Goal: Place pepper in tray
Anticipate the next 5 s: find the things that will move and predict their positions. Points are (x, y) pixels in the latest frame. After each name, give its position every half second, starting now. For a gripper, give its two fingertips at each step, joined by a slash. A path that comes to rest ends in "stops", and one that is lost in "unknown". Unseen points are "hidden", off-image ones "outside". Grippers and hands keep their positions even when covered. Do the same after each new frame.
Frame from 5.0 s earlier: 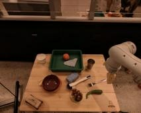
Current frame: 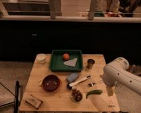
robot's right gripper: (109, 93)/(101, 77) (109, 95)/(100, 79) (109, 97)/(100, 81) (108, 99)/(100, 83) (108, 101)/(99, 84) (107, 103)/(99, 86) (107, 104)/(99, 88) (107, 105)/(99, 88) (107, 105)/(99, 89) (106, 105)/(98, 89) (103, 105)/(95, 89)

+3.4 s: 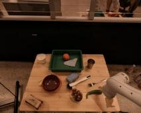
green chili pepper: (94, 93) (94, 93) (94, 93) (94, 93) (94, 92) (94, 90) (94, 89) (93, 87) (93, 86) (93, 84) (93, 82)
robot's right gripper: (107, 104)/(99, 88) (107, 105)/(100, 89) (106, 105)/(99, 89) (104, 105)/(96, 89) (102, 104)/(94, 89) (99, 101)/(94, 91) (97, 96)/(96, 95) (98, 94)/(98, 93) (99, 91)/(99, 90) (99, 87)/(99, 86) (99, 84)/(98, 83)

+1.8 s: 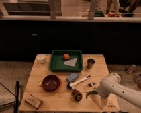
green chili pepper: (94, 93) (94, 91) (94, 89) (94, 88) (93, 86) (93, 85) (93, 83) (93, 81) (92, 80) (92, 78) (91, 77)
robot's right gripper: (102, 104)/(94, 89) (101, 102)/(94, 89) (98, 98)/(95, 93) (98, 95)/(97, 94) (99, 92)/(99, 91) (99, 88)/(99, 87) (99, 85)/(98, 84) (98, 83)/(98, 82) (98, 82)/(98, 81) (96, 79)/(96, 78) (94, 76)/(94, 75)

